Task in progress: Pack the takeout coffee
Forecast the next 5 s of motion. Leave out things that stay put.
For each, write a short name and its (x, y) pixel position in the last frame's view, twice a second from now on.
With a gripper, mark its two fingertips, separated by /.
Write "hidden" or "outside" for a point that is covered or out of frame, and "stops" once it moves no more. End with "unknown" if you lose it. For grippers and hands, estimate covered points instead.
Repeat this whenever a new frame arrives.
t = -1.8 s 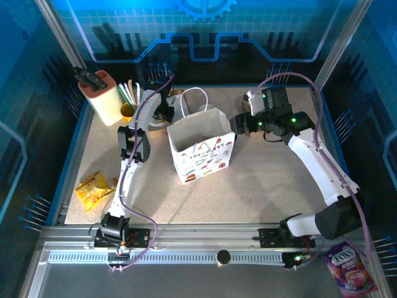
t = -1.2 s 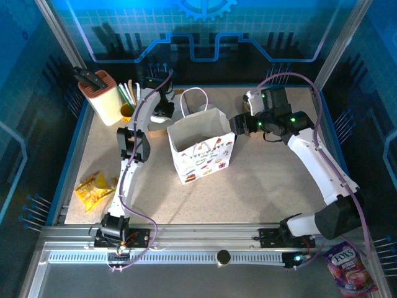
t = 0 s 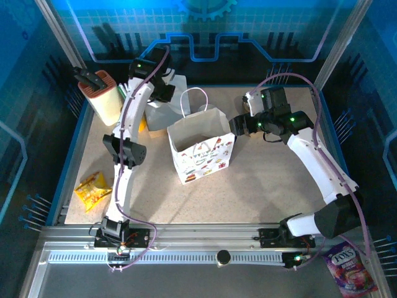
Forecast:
white paper napkin: (166, 91) (163, 77) (174, 96) (201, 118) (203, 124) (201, 133) (198, 141) stops
robot's left gripper: (163, 99)/(164, 100) (149, 87)/(150, 87) (153, 103)/(154, 104) (179, 112)/(180, 113) (184, 117)/(184, 118) (185, 120)/(187, 130) (162, 109)/(175, 123) (143, 114)/(159, 115) (152, 114)/(166, 114) (153, 122)/(166, 123) (156, 123)/(164, 124)
robot's right gripper: (232, 124)/(250, 118) (232, 123)/(250, 117) (233, 122)/(251, 115) (235, 126)/(253, 118) (240, 123)/(258, 116) (239, 124)/(257, 117) (238, 124)/(256, 118) (234, 125)/(252, 118) stops

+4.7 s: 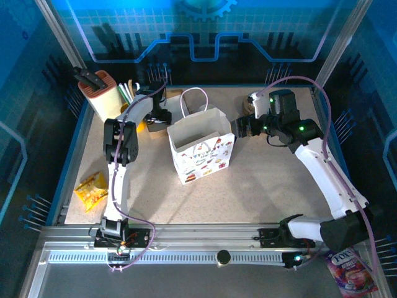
white paper napkin: (166, 113) (166, 112) (166, 112) (165, 110) (162, 104) (156, 92) (158, 89) (175, 101) (192, 112) (201, 122) (201, 127)
robot's left gripper: (154, 123)/(166, 124) (156, 123)/(164, 124) (158, 121)/(162, 121) (158, 119)/(161, 119) (157, 112)/(159, 112) (153, 101)/(154, 101) (140, 88)/(141, 88) (138, 95)/(138, 95) (167, 115)/(168, 116) (183, 123)/(183, 124) (193, 127)/(195, 132)

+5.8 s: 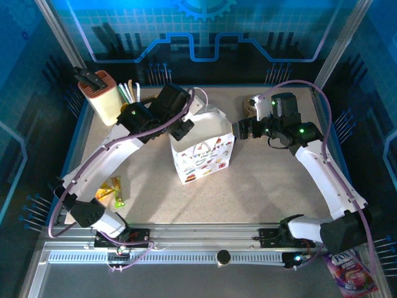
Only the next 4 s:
robot's left gripper: (182, 117)/(188, 124) (201, 125)/(204, 128) (202, 121)/(206, 126) (167, 109)/(184, 118) (123, 125)/(148, 124) (114, 141)/(137, 136) (121, 145)/(141, 141) (124, 140)/(144, 136) (127, 140)/(147, 138)
robot's right gripper: (234, 126)/(252, 120) (233, 126)/(251, 120) (234, 126)/(252, 120) (239, 119)/(258, 112) (255, 113)/(281, 108) (268, 122)/(293, 123) (264, 137)/(287, 137) (257, 140)/(279, 138) (259, 138)/(280, 136)

